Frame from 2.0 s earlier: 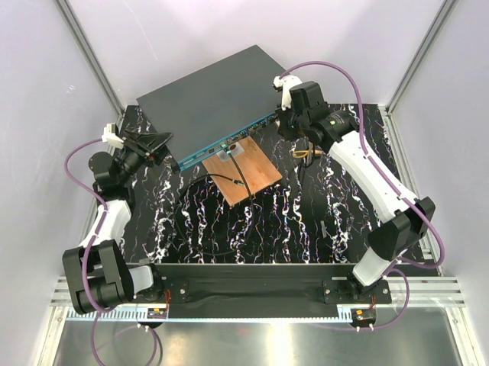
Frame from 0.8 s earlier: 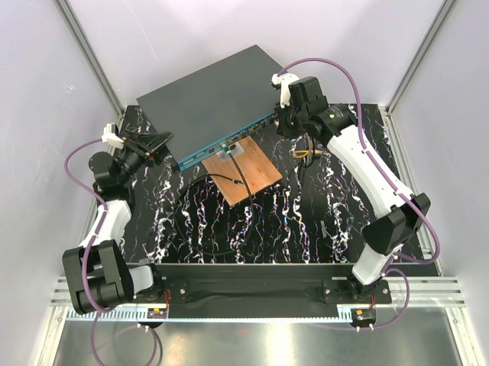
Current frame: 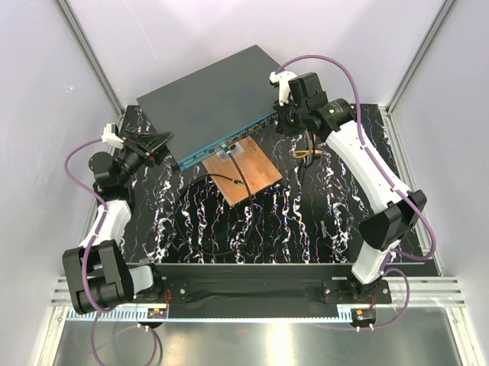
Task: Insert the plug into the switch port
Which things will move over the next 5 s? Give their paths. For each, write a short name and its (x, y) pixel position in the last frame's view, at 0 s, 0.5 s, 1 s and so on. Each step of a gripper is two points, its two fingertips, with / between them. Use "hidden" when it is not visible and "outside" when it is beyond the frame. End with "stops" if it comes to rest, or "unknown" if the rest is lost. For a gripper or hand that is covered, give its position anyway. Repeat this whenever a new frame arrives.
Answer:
robot's right gripper: (281, 130)/(281, 130) (279, 127)/(279, 127) (275, 126)/(278, 124) (275, 136)/(286, 130) (284, 133)/(286, 131) (278, 125)/(281, 123) (276, 122)/(279, 121) stops

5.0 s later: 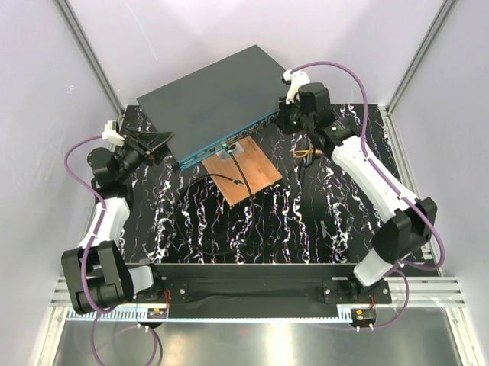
small silver transceiver plug: (323, 229) (323, 229) (323, 229) (323, 229) (323, 229) (315, 209) (302, 157) (271, 162) (268, 157) (260, 151) (247, 157)
robot's left gripper: (173, 140)/(173, 133) (169, 142)/(171, 131) (140, 135)/(148, 124) (144, 131)/(164, 138) (148, 134)/(170, 143) (151, 134)/(172, 143) (200, 139)/(211, 162) (257, 153)/(265, 175) (269, 151)/(273, 164) (270, 158)/(270, 158) (242, 155)/(242, 155)
robot's right gripper: (276, 121)/(277, 121) (285, 151)/(296, 144) (306, 203)/(319, 187) (322, 232)/(332, 220) (320, 233)/(327, 225) (316, 217)/(316, 217) (304, 143)/(304, 143) (270, 152)/(270, 152) (266, 153)/(266, 153) (266, 159)/(270, 136) (272, 170)/(278, 157)

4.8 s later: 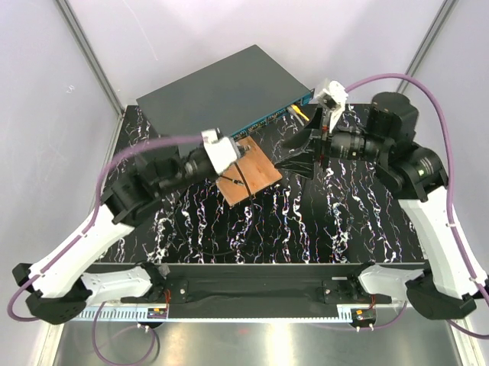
small silver transceiver plug: (244, 149) (253, 174) (258, 175) (257, 174) (261, 175) (261, 179) (260, 184) stops
robot's left gripper: (245, 151)/(245, 151) (250, 169)/(250, 169) (259, 171)/(259, 172) (261, 173)/(261, 173) (258, 166)/(255, 176) (251, 165)/(248, 178) (255, 175)/(254, 180) stops
robot's right gripper: (275, 162)/(280, 144) (272, 175)/(279, 163) (267, 190)/(274, 172) (263, 185)/(269, 172) (265, 176)/(265, 176) (271, 184)/(271, 184) (266, 189)/(266, 189) (265, 192)/(266, 184) (265, 193)/(267, 180) (265, 194)/(269, 178) (265, 189)/(265, 189)

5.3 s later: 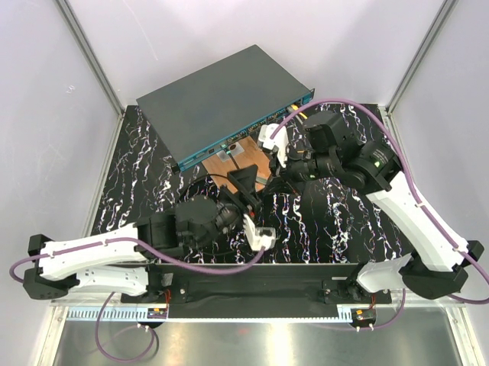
small silver transceiver plug: (263, 181) (289, 157) (288, 134) (284, 128) (283, 126) (282, 124) stops
robot's left gripper: (255, 166)/(254, 183) (162, 117)/(191, 136) (138, 151)/(163, 148) (150, 153)/(167, 143) (162, 152)/(171, 139) (162, 147)/(170, 134) stops
robot's right gripper: (266, 186)/(266, 186) (293, 165)/(293, 164) (297, 143)/(297, 143) (290, 136)/(291, 136) (290, 133)/(290, 133) (289, 131)/(289, 131) (287, 129)/(288, 128) stops

